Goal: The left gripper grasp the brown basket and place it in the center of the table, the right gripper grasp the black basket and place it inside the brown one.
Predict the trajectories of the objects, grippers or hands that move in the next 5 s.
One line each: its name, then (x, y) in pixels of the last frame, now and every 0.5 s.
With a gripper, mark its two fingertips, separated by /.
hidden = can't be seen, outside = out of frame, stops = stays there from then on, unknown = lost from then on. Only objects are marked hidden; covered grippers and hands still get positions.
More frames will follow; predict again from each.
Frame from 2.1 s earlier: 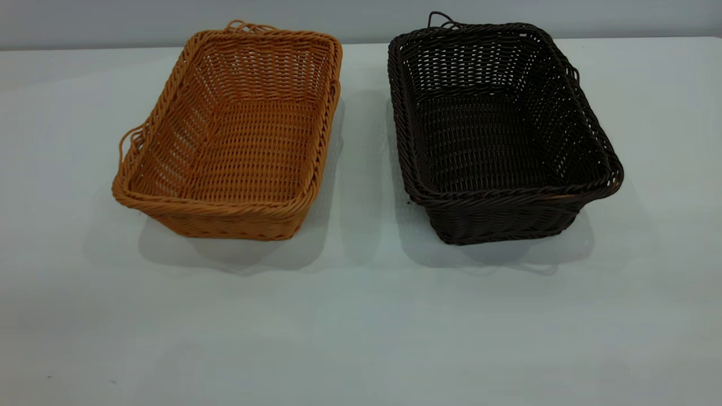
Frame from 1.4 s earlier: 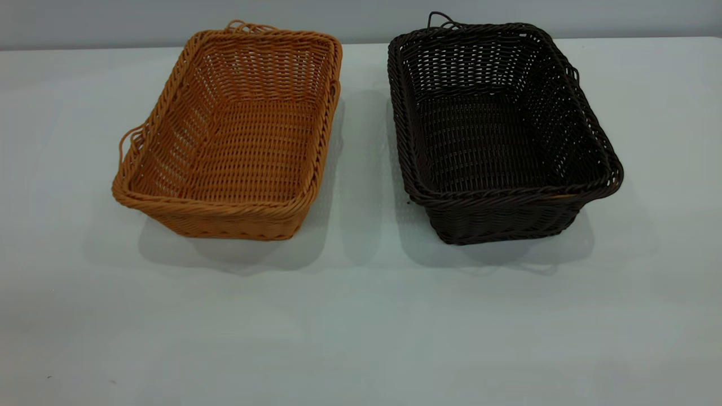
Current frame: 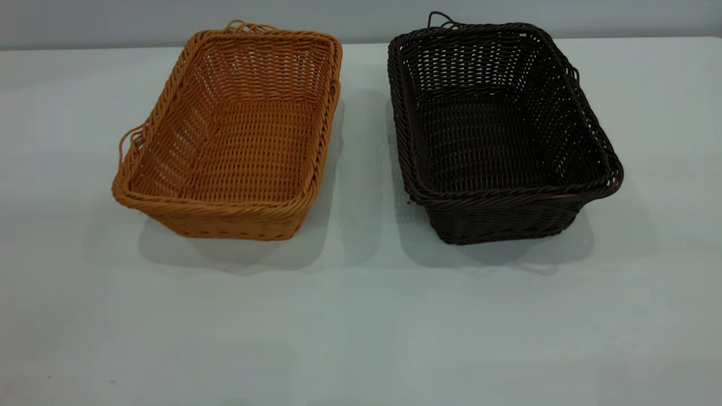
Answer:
brown wicker basket: (232, 134) (232, 134) (232, 134) (232, 134) (232, 134) (232, 134) (231, 134) (237, 140) (275, 177) (299, 203) (307, 209)
black wicker basket: (500, 132) (500, 132) (499, 132) (499, 131) (499, 131) (499, 131) (500, 131) (505, 97) (515, 51) (525, 23) (528, 21)
left gripper: outside outside outside outside (56, 25)/(2, 11) (107, 76)/(51, 63) (174, 143)/(115, 130) (199, 146)/(171, 134) (242, 161)/(244, 147) (274, 178)/(284, 161) (314, 140)/(294, 128)
right gripper: outside (560, 160)/(634, 206) (539, 165)/(597, 221) (513, 172)/(552, 238) (487, 179)/(506, 256) (482, 184)/(494, 255) (484, 188)/(491, 249) (535, 151)/(537, 193) (606, 85)/(618, 107) (631, 45)/(652, 59) (632, 40)/(654, 54)

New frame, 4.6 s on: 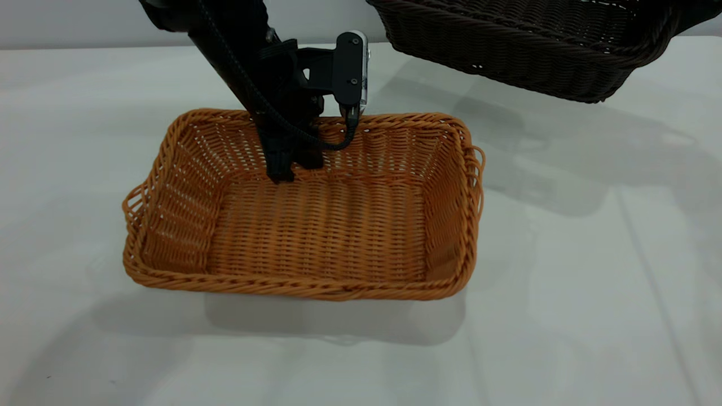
brown wicker basket: (302, 206) (309, 210) (309, 210) (309, 210) (309, 210) (317, 208) stops
black wicker basket: (528, 18) (523, 22) (411, 43) (298, 140) (300, 162) (319, 177) stops
left gripper: (280, 180)/(289, 164) (325, 126)/(296, 116) outside outside outside outside outside outside outside outside outside
right gripper: (632, 38)/(654, 52) (628, 42)/(651, 55) (544, 68)/(567, 68) (457, 174)/(482, 171) (453, 196)/(476, 189) (456, 200)/(482, 194) (467, 120)/(533, 111) outside outside outside outside

